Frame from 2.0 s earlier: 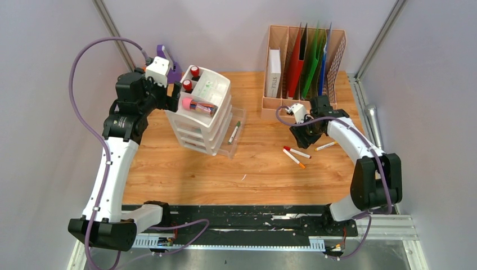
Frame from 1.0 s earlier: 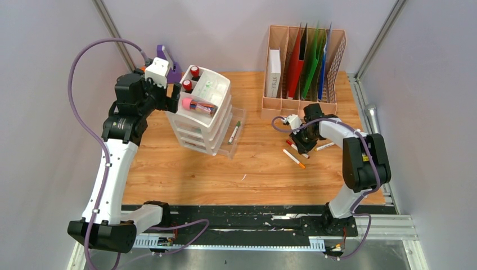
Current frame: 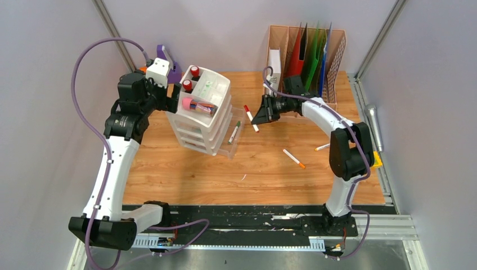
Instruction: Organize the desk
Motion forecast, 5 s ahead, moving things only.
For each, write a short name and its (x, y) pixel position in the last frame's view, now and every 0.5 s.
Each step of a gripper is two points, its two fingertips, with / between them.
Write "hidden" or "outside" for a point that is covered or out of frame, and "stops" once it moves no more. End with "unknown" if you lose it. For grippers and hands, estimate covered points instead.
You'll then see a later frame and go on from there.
red-capped white marker: (251, 119) (237, 119) (230, 130) hidden hidden hidden hidden hidden hidden hidden hidden
orange-capped white marker: (294, 159) (294, 159) (294, 159) (294, 159) (294, 159) (297, 156) (297, 156) (292, 151) (274, 136) (254, 125) (239, 123)
robot's right gripper: (252, 123)/(253, 123) (237, 122)/(238, 123) (232, 122)/(237, 126) (247, 118)/(253, 118) (280, 159)/(288, 154) (288, 164)/(295, 158) (291, 157)/(298, 150) (294, 158)/(298, 155) (284, 150)/(285, 149) (253, 126)/(254, 126) (235, 123)/(236, 124)

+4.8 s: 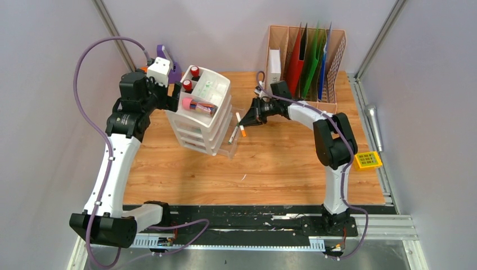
robot's right gripper: (240, 124)/(241, 124) (234, 121)/(236, 122) (230, 115)/(238, 121) (267, 111)/(286, 103) (312, 143)/(328, 127) (322, 158)/(328, 142) (325, 154)/(329, 138) (326, 152)/(327, 145) (303, 155)/(304, 150) (306, 158)/(310, 145) (324, 155)/(327, 145)

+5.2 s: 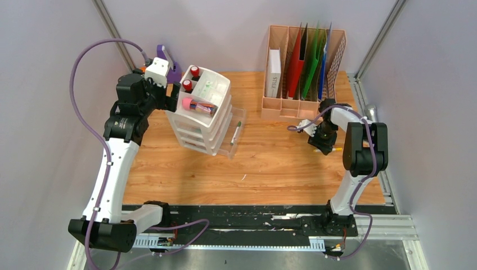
yellow-capped white marker: (329, 150) (310, 153) (269, 137) (247, 125) (232, 123) (228, 130) (227, 131) (227, 131) hidden hidden hidden
clear plastic drawer: (232, 133) (232, 133) (232, 133) (232, 133) (232, 133) (232, 133) (232, 133) (232, 133) (224, 131) (218, 131) hidden
robot's right gripper: (325, 154)/(327, 148) (306, 153)/(306, 151) (265, 135)/(267, 134) (244, 121)/(245, 122) (230, 119)/(231, 120) (226, 115)/(236, 122) (236, 119)/(247, 115) (243, 143)/(251, 135) (232, 139)/(239, 131) (223, 136)/(231, 127) (227, 139)/(235, 131)

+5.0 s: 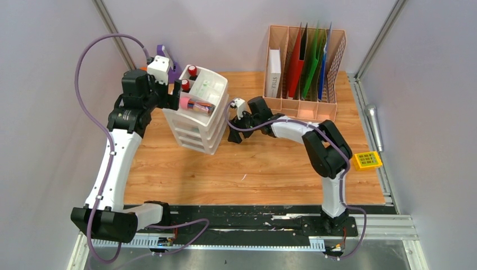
white drawer organizer: (198, 110) (198, 110) (196, 110) (188, 109) (179, 108) (177, 101) (177, 96) stops
robot's left gripper: (154, 89)/(178, 95) (160, 96)/(178, 101) (166, 98)/(174, 100) (166, 99)/(170, 100) (152, 102)/(155, 102) (147, 97)/(150, 97) (149, 88)/(154, 88) (134, 86)/(157, 86) (137, 110)/(162, 114) (149, 121)/(172, 129) (148, 124)/(172, 131)
robot's right gripper: (229, 140)/(237, 131) (240, 138)/(249, 127) (248, 144)/(257, 131) (253, 141)/(263, 128) (260, 138)/(272, 125) (273, 131)/(287, 120) (285, 130)/(303, 118) (304, 123)/(326, 117) (315, 123)/(338, 120) (319, 130)/(343, 126) (320, 128)/(345, 125)

